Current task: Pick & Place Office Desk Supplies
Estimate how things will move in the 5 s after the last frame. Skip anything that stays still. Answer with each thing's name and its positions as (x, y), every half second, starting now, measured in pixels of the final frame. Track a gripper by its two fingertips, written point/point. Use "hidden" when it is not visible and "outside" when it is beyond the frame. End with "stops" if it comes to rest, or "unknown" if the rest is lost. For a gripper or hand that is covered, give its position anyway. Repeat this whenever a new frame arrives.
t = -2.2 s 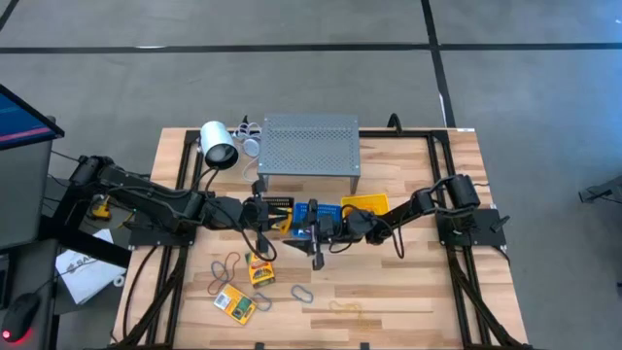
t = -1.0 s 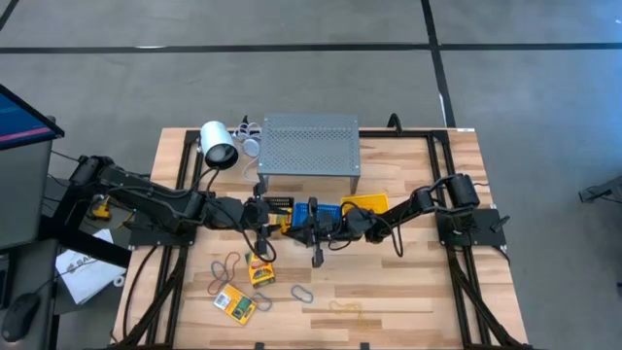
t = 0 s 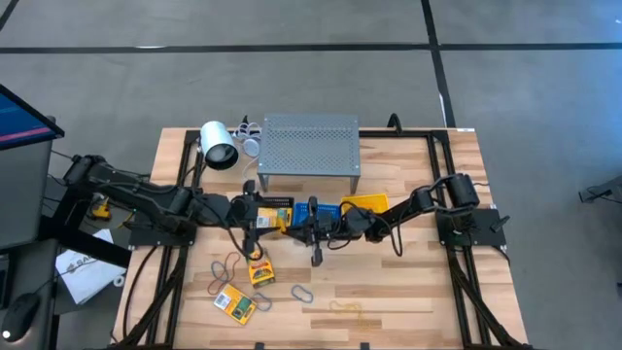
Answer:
orange ring: (282, 225) (288, 218) (323, 206) (354, 212) (356, 215) (359, 217) (361, 218) (362, 220) (362, 221) (362, 221) hidden
robot's left gripper: (281, 208)/(282, 227) (273, 210)/(273, 228) (265, 208)/(265, 226) (255, 206)/(255, 224) (254, 208)/(255, 225) (255, 208)/(255, 225) (255, 208)/(255, 225) (255, 208)/(255, 225) (256, 207)/(256, 224) (256, 207)/(256, 224) (257, 221)/(253, 238)
robot's right gripper: (282, 229)/(282, 229) (286, 226)/(286, 226) (328, 210)/(328, 210) (358, 211)/(358, 211) (368, 216)/(368, 216) (367, 223)/(367, 223) (366, 223)/(367, 221) (362, 223)/(366, 214) (344, 214)/(347, 200) (336, 207)/(337, 192) (327, 234)/(325, 219)

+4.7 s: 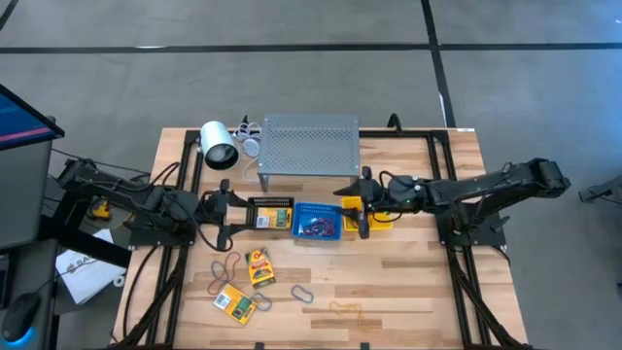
robot's left gripper: (257, 206)/(257, 223) (249, 237)/(244, 252) (228, 257)/(227, 271) (225, 260)/(231, 273) (224, 259)/(231, 271) stops
robot's right gripper: (331, 209)/(333, 194) (326, 254)/(323, 239) (314, 264)/(312, 249) (314, 271)/(312, 254) (315, 264)/(315, 248) stops

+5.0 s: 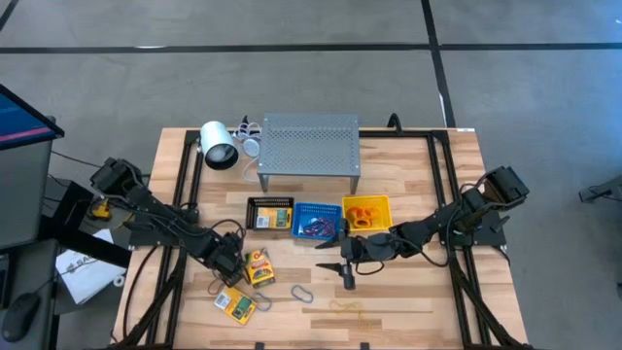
red rubber band: (224, 273) (224, 273) (225, 273) (228, 271) (239, 264) (261, 262) (282, 251) (286, 250) (285, 249) (284, 247) (292, 248)
robot's left gripper: (220, 262)/(228, 272) (222, 264)/(225, 269) (225, 266)/(225, 266) (235, 266)/(235, 266) (239, 267)/(239, 267) (261, 259)/(261, 259) (278, 242)/(278, 242) (286, 243)/(286, 243) (287, 244)/(287, 244) (287, 244)/(287, 244) (288, 233)/(284, 248)
robot's right gripper: (316, 265)/(316, 249) (316, 265)/(316, 249) (316, 265)/(316, 249) (316, 264)/(316, 248) (315, 263)/(315, 247) (312, 261)/(311, 246) (293, 260)/(294, 245) (282, 249)/(284, 234) (282, 246)/(283, 238) (283, 244)/(283, 244) (284, 245)/(284, 245)

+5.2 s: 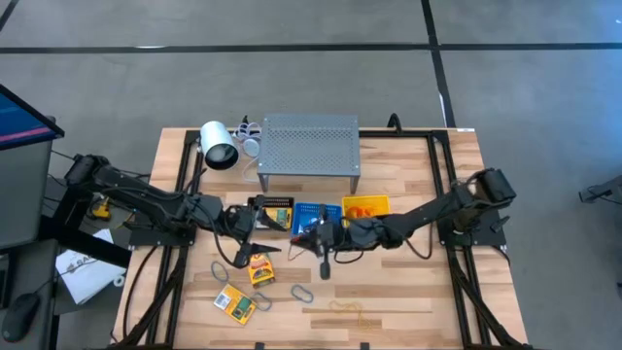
red rubber band: (296, 249) (312, 228) (315, 226) stops
robot's left gripper: (287, 231)/(282, 249) (279, 232)/(274, 248) (277, 235)/(272, 250) (276, 235)/(272, 250) (276, 236)/(272, 250) (276, 236)/(272, 250) (276, 236)/(272, 250) (275, 236)/(271, 250) (267, 243)/(263, 256) (260, 272)/(254, 285) (271, 280)/(268, 294)
robot's right gripper: (290, 240)/(290, 240) (307, 221)/(307, 221) (307, 216)/(307, 216) (313, 221)/(313, 221) (316, 225)/(317, 224) (317, 228)/(320, 219) (314, 229)/(318, 216) (317, 240)/(318, 226) (306, 255)/(304, 238) (332, 256)/(329, 238) (341, 269)/(336, 251)

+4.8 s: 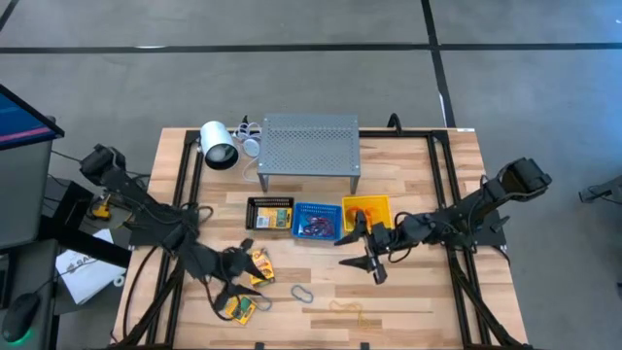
robot's left gripper: (267, 280)/(262, 294) (274, 277)/(274, 290) (271, 292)/(273, 305) (289, 296)/(290, 310) (299, 294)/(301, 308) (279, 298)/(283, 311) (263, 304)/(269, 315) (259, 289)/(264, 300) (259, 286)/(265, 297) (263, 284)/(269, 294) (262, 282)/(267, 292)
robot's right gripper: (339, 262)/(334, 245) (345, 275)/(339, 257) (341, 272)/(337, 254) (349, 286)/(342, 269) (354, 295)/(346, 277) (352, 293)/(345, 275) stops

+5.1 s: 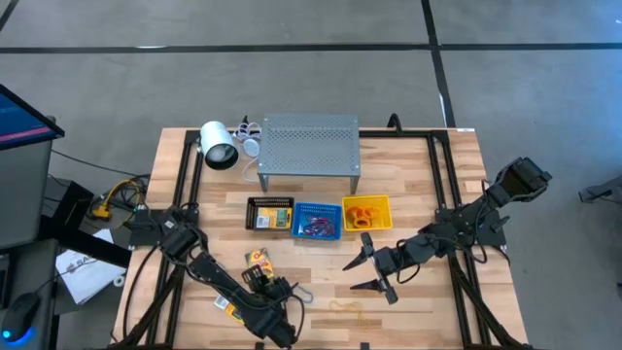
yellow crayon box: (259, 267) (259, 267) (259, 267) (259, 267) (259, 267) (259, 266) (259, 265) (259, 264) (260, 262) (264, 262) (276, 265)
robot's left gripper: (262, 281)/(267, 292) (259, 274)/(265, 284) (261, 273)/(266, 282) (263, 273)/(268, 282) (265, 274)/(269, 282) (264, 274)/(268, 282) (264, 275)/(267, 280) (265, 275)/(265, 276) (263, 271)/(264, 271) (270, 267)/(270, 267) (291, 277)/(291, 277)
robot's right gripper: (350, 288)/(343, 271) (348, 286)/(342, 269) (348, 286)/(342, 269) (348, 286)/(342, 269) (348, 286)/(342, 269) (348, 286)/(342, 269) (348, 286)/(342, 269) (348, 286)/(342, 269) (348, 286)/(342, 269) (348, 285)/(342, 268) (327, 275)/(323, 258)

